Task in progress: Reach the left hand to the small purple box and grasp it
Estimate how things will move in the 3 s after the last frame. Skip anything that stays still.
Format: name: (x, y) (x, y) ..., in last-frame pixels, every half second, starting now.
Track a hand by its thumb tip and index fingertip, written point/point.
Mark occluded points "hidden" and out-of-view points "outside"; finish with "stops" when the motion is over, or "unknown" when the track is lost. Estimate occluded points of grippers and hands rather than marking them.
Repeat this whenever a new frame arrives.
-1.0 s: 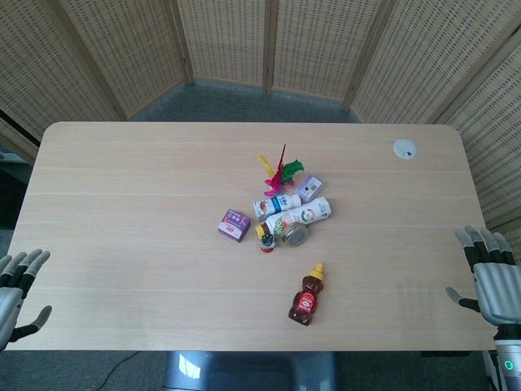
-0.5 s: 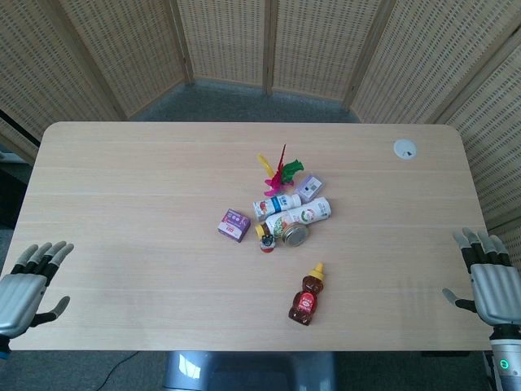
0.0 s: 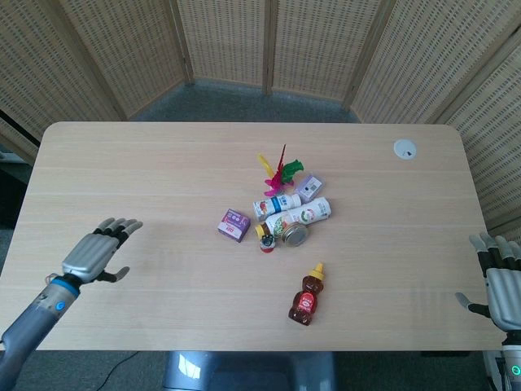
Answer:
small purple box: (234, 226) (234, 226) (234, 226) (234, 227) (219, 229) (186, 214) (169, 200)
left robot hand: (128, 269)/(142, 224) (190, 252)/(206, 213) (217, 243)/(231, 207) (231, 242)/(243, 213) (216, 244)/(228, 215) (187, 230)/(197, 197) (171, 218)/(180, 180)
right robot hand: (457, 294)/(471, 237) (479, 296)/(498, 239) (496, 299)/(519, 242) (512, 305)/(519, 248) (499, 301)/(519, 244) (479, 297)/(504, 241) (476, 298)/(501, 243)

